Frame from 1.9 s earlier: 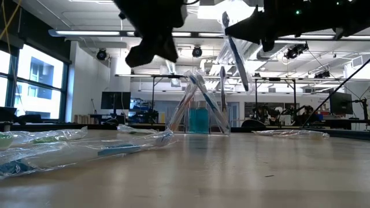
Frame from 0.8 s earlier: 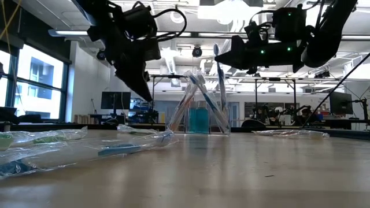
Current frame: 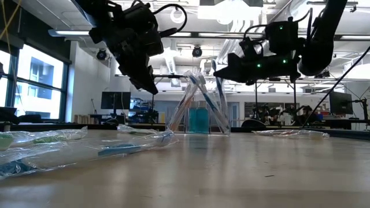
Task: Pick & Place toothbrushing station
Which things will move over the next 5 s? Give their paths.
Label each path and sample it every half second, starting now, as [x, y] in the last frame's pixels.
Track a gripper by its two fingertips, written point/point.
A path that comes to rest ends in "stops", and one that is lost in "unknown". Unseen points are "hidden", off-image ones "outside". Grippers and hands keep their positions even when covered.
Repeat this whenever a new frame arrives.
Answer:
wrapped blue toothbrush: [221, 95] [220, 103] [221, 104] [222, 105] stops
robot's left gripper: [156, 92]/[155, 91] [155, 93]/[155, 91] [155, 93]/[154, 91] [154, 94]/[153, 92] [152, 94]/[152, 93] [152, 94]/[152, 93] [130, 105]/[129, 105] [93, 104]/[91, 102] [43, 97]/[37, 93] [124, 66]/[119, 61] [130, 101]/[119, 83]
robot's right gripper: [214, 74]/[214, 74] [213, 89]/[213, 89] [214, 96]/[214, 96] [212, 94]/[214, 95] [214, 93]/[217, 95] [217, 84]/[220, 86] [217, 64]/[219, 67] [223, 40]/[222, 46] [223, 40]/[222, 45] [223, 39]/[222, 45] [223, 35]/[222, 41]

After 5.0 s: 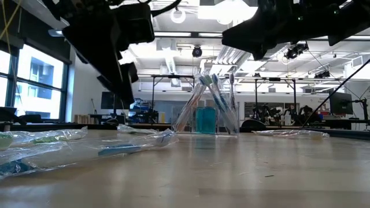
wrapped blue and white toothbrush: [80, 154] [80, 154] [80, 154] [80, 154] [80, 154] [80, 154] [80, 154] [80, 154] [80, 154] [88, 153] [101, 150]
robot's left gripper: [130, 101]/[119, 83] [142, 106]/[128, 79] [177, 68]/[151, 73] [180, 72]/[145, 85] [196, 77]/[168, 93] [177, 62]/[150, 70] [163, 117]/[130, 121] [168, 132]/[137, 135] [167, 139]/[136, 141] [168, 141]/[153, 143] [165, 140]/[165, 140]
robot's right gripper: [223, 35]/[222, 41] [225, 22]/[224, 30] [232, 7]/[229, 16] outside/[243, 0] outside/[242, 2] outside/[243, 7] outside/[243, 5] outside/[242, 6] outside/[242, 4] stops

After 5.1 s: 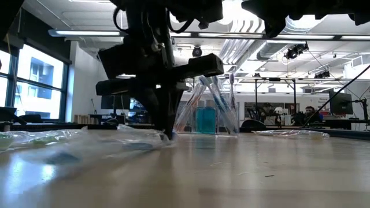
wrapped blue toothbrush: [224, 103] [224, 103] [224, 103] [224, 103] [224, 103] [224, 103] [226, 103] [229, 103] [232, 103] [235, 103] [238, 103]
clear toothbrush holder with mouthwash bottles: [205, 119] [205, 119] [205, 119] [205, 119] [205, 119] [205, 119] [207, 119] [210, 119] [213, 120] [216, 120] [219, 120]
wrapped blue and white toothbrush: [104, 149] [180, 118] [180, 106] [181, 94] [181, 86] [180, 97] [181, 104] [183, 106] [186, 109] [187, 108] [189, 108]
robot's left gripper: [165, 137]/[165, 137] [178, 94]/[178, 94] [174, 47]/[174, 47] [166, 50]/[166, 50] [168, 63]/[168, 63] [167, 68]/[167, 69] [166, 79]/[166, 79] [174, 83]/[174, 83] [177, 87]/[177, 87] [180, 86]/[179, 86] [184, 86]/[175, 87]
robot's right gripper: outside/[242, 5] outside/[243, 8] outside/[243, 8] outside/[243, 9] outside/[243, 9] outside/[245, 6] outside/[245, 7] outside/[245, 7] outside/[245, 9] stops

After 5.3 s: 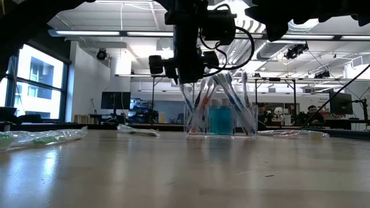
robot's left gripper: [187, 81]/[176, 82] [201, 62]/[191, 65] [204, 40]/[196, 46] [176, 38]/[173, 36] [167, 44]/[168, 42] [132, 69]/[130, 67] [130, 96]/[127, 94] [135, 96]/[132, 96] [125, 104]/[120, 104] [124, 106]/[121, 106] [131, 115]/[126, 116]
robot's right gripper: [252, 1]/[246, 12] [252, 1]/[246, 12] [253, 4]/[246, 14] [253, 5]/[246, 15] [254, 7]/[247, 17] [254, 11]/[248, 22] [253, 6]/[247, 18] [254, 8]/[247, 19] stops

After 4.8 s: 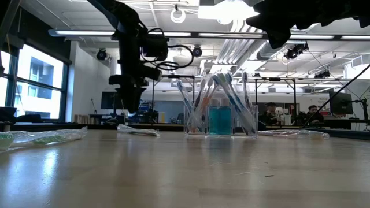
wrapped green toothbrush: [138, 131] [138, 131] [138, 131] [135, 131] [113, 127] [124, 66] [172, 14] [213, 7] [225, 5] [232, 4] [238, 8]
robot's left gripper: [135, 111]/[131, 112] [134, 121]/[129, 122] [135, 130]/[130, 132] [127, 135]/[124, 136] [110, 127]/[110, 127] [126, 77]/[125, 77] [173, 11]/[173, 12] [216, 10]/[216, 11] [222, 7]/[221, 8] [232, 8]/[232, 9] [234, 10]/[233, 11]
robot's right gripper: [254, 10]/[247, 21] [254, 10]/[247, 21] [254, 9]/[247, 20] [254, 9]/[247, 20] [254, 10]/[247, 21] [253, 6]/[247, 18] [246, 1]/[242, 16] outside/[237, 10] outside/[226, 13] outside/[221, 9] outside/[218, 10]

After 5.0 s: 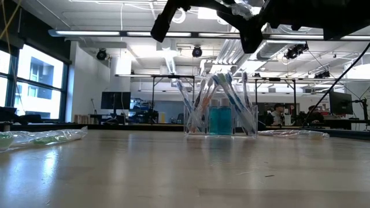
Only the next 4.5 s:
wrapped green toothbrush: [238, 8] [240, 14] [234, 37] [227, 48] [228, 49] [229, 51] [229, 49] [228, 48] [225, 50] [223, 51]
robot's left gripper: [234, 10]/[233, 11] [235, 10]/[234, 11] [240, 2]/[233, 18] [211, 18]/[208, 31] [210, 18]/[212, 19] [221, 26]/[224, 18] [230, 21]/[234, 13] [230, 21]/[234, 13] [230, 22]/[230, 21] [227, 27]/[227, 27]
robot's right gripper: outside/[218, 10] outside outside [218, 20]/[218, 21] [220, 10]/[220, 11] [221, 8]/[220, 8] [221, 7]/[221, 8] [221, 7]/[221, 8] [221, 7]/[221, 8] [225, 4]/[221, 15]

